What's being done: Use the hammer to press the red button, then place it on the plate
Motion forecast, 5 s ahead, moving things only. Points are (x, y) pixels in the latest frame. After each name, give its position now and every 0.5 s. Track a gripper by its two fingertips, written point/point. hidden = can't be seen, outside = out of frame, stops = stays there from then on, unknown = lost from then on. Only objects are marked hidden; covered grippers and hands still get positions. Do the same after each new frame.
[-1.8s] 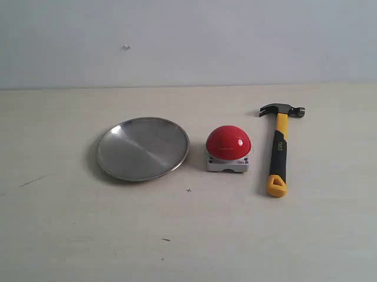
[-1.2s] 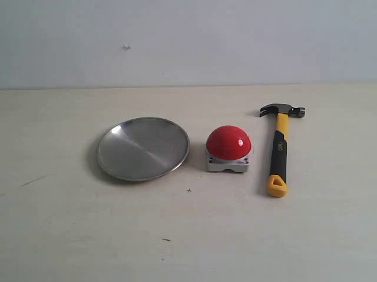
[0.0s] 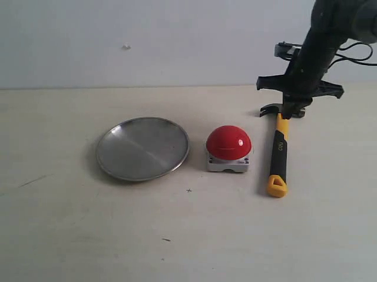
claw hammer with yellow and black handle: (280, 147) (280, 147) (280, 147) (281, 147) (285, 146) (280, 127) (295, 87) (303, 68) (282, 62) (279, 63) (277, 63)
robot's left gripper: outside outside outside outside outside outside outside outside outside (121, 69)/(131, 66) (251, 102)/(281, 105)
robot's right gripper: (284, 117)/(286, 117) (276, 121)/(294, 123) (273, 130)/(291, 133) (274, 130)/(287, 133) (275, 127)/(288, 129) (269, 105)/(283, 105) (285, 48)/(302, 48) (295, 18)/(314, 19) (268, 19)/(285, 20) (266, 23)/(284, 24) (266, 22)/(284, 24)

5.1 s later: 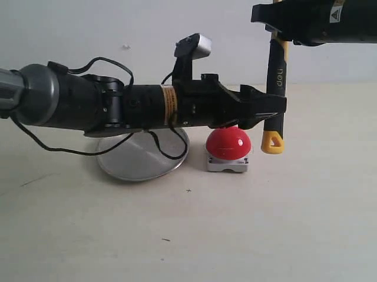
claw hammer with yellow and black handle: (277, 63) (276, 65) (272, 68) (268, 71) (250, 81) (222, 95) (194, 108) (179, 116) (174, 118) (169, 121) (171, 129)
robot's left gripper: (256, 101)/(287, 103) (272, 89)/(308, 93) (275, 92)/(300, 95) (273, 94)/(289, 95) (266, 95)/(280, 97) (221, 79)/(235, 81) (177, 119)/(190, 125) (179, 124)/(193, 130) (180, 126)/(194, 132) (181, 126)/(194, 132) (166, 140)/(180, 147)
robot's right gripper: (266, 22)/(284, 24) (267, 23)/(284, 26) (255, 27)/(272, 30) (256, 30)/(273, 33) (262, 42)/(296, 44) (299, 44)/(338, 43) (310, 85)/(311, 85) outside outside outside (376, 224)/(376, 224)

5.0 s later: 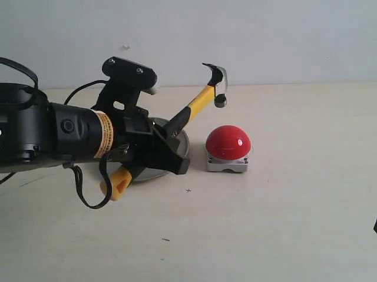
claw hammer with yellow and black handle: (171, 129) (175, 140) (190, 95) (166, 74) (141, 57) (126, 71) (130, 106) (128, 120) (126, 131) (132, 136) (128, 138)
robot's left gripper: (166, 140)/(180, 147) (169, 149)/(182, 157) (180, 108)/(195, 116) (173, 127)/(187, 134) (138, 68)/(152, 67) (129, 88)/(132, 78) (141, 117)/(144, 107) (131, 136)/(135, 126) (132, 141)/(137, 131) (137, 148)/(144, 139) (133, 150)/(141, 141)
robot's right gripper: (376, 224)/(376, 224) outside stops

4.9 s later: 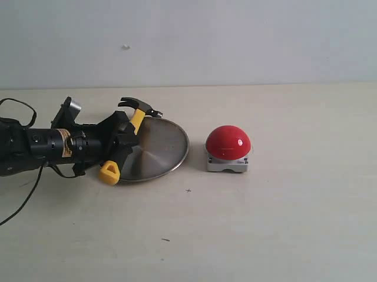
claw hammer with yellow and black handle: (127, 137) (133, 142) (138, 148) (141, 151) stops
robot's left gripper: (133, 149)/(141, 141) (134, 152)/(143, 143) (131, 164)/(150, 151) (115, 121)/(121, 117) (46, 94)/(46, 94) outside outside outside outside outside outside

